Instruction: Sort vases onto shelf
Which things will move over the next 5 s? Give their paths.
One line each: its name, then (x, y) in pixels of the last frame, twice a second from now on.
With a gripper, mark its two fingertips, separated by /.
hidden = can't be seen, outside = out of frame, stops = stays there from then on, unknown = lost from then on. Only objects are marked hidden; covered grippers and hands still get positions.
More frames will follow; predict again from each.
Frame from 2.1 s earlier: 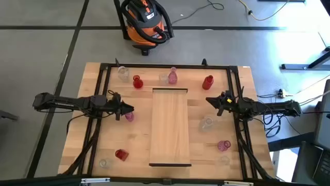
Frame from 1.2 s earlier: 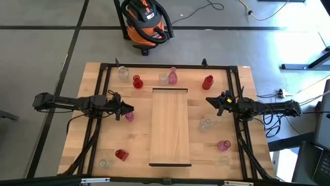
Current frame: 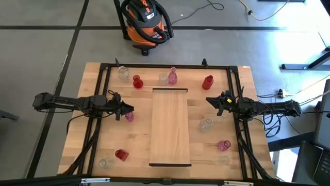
robot's left gripper: (134, 108)/(134, 110) (134, 108)/(134, 110) (132, 94)/(133, 94) (127, 84)/(126, 83) (118, 76)/(116, 76) (105, 64)/(102, 66) (130, 67)/(130, 70) (127, 72)/(129, 75) stops
robot's right gripper: (206, 99)/(206, 99) (207, 96)/(207, 96) (216, 84)/(216, 84) (219, 81)/(219, 81) (221, 80)/(221, 80) (245, 69)/(245, 69) (227, 59)/(227, 59) (218, 76)/(220, 74) (218, 102)/(221, 101) (222, 110)/(225, 109) (226, 114)/(229, 113)

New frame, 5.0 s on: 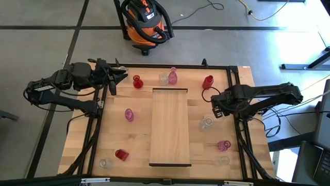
wooden shelf: (170, 127) (170, 127) (170, 127) (166, 126) (164, 126) (165, 126) (166, 126) (167, 126) (169, 127) stops
smooth clear glass vase: (222, 115) (222, 115) (221, 113) hidden hidden hidden (193, 91) (194, 91) (194, 91) (194, 91) (186, 92)
robot's left gripper: (127, 71)/(129, 74) (127, 71)/(129, 74) (127, 70)/(129, 73) (133, 71)/(134, 74) (133, 71)/(135, 74) (135, 94)/(136, 96) (140, 99)/(141, 100) (150, 100)/(150, 100) (143, 100)/(143, 100) (151, 102)/(151, 102) (148, 98)/(148, 98)
robot's right gripper: (226, 114)/(229, 113) (222, 116)/(224, 116) (226, 112)/(226, 112) (201, 96)/(201, 96) (194, 91)/(194, 91) (197, 89)/(197, 89) (202, 86)/(202, 86) (205, 85)/(205, 85) (205, 86)/(205, 86) (205, 86)/(205, 86) (200, 88)/(200, 88)

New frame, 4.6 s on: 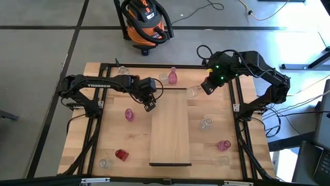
smooth clear glass vase: (194, 91) (184, 93) (177, 92) (180, 93) (184, 93) (184, 93) (183, 94) stops
robot's left gripper: (152, 101)/(152, 101) (147, 96)/(147, 96) (140, 89)/(140, 89) (142, 89)/(142, 89) (163, 85)/(162, 87) (171, 74)/(172, 84) (168, 77)/(169, 87) stops
robot's right gripper: (205, 86)/(205, 86) (198, 88)/(198, 88) (182, 87)/(182, 87) (191, 84)/(191, 84) (193, 86)/(193, 86) (194, 86)/(194, 86) (192, 87)/(192, 87) (193, 91)/(193, 91) (193, 92)/(193, 91) (192, 93)/(194, 90) (187, 91)/(189, 89)

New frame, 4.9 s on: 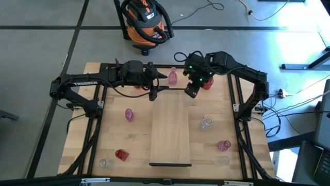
robot's left gripper: (167, 78)/(169, 87) (167, 78)/(169, 87) (167, 78)/(169, 87) (167, 78)/(169, 87) (144, 72)/(148, 79) (121, 58)/(128, 62) (119, 69)/(125, 71) (115, 67)/(122, 70) (113, 72)/(119, 75) (114, 72)/(120, 75) (111, 76)/(118, 76)
robot's right gripper: (188, 92)/(190, 89) (183, 90)/(185, 88) (182, 90)/(184, 88) (187, 84)/(189, 81) (195, 75)/(197, 73) stops

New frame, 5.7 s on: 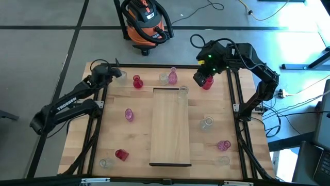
textured clear glass vase: (121, 78) (122, 78) (124, 79) (123, 80) (122, 80) (124, 82) (121, 80) (132, 81) (153, 91) (155, 97) (156, 99)
robot's left gripper: (113, 72)/(119, 70) (116, 75)/(121, 72) (116, 79)/(121, 78) (115, 76)/(120, 76) (117, 78)/(122, 78) (117, 82)/(119, 82) (113, 80)/(114, 80) (124, 74)/(125, 75) (149, 85)/(150, 86) (151, 89)/(151, 91) (151, 91)/(152, 93)

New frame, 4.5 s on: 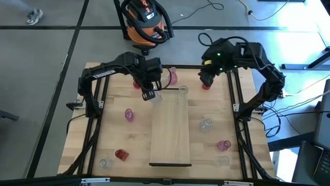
textured clear glass vase: (155, 97) (156, 99) (158, 97) (160, 96) (161, 96) (162, 96) (162, 96) (164, 96) (166, 95) (168, 95) (170, 95)
robot's left gripper: (151, 89)/(151, 91) (151, 91)/(152, 93) (156, 92)/(156, 94) (159, 90)/(160, 92) (162, 88)/(163, 90) (158, 83)/(159, 85) (150, 93)/(151, 95) (155, 97)/(156, 99) (158, 93)/(159, 95) (160, 91)/(161, 93) (162, 91)/(163, 93)

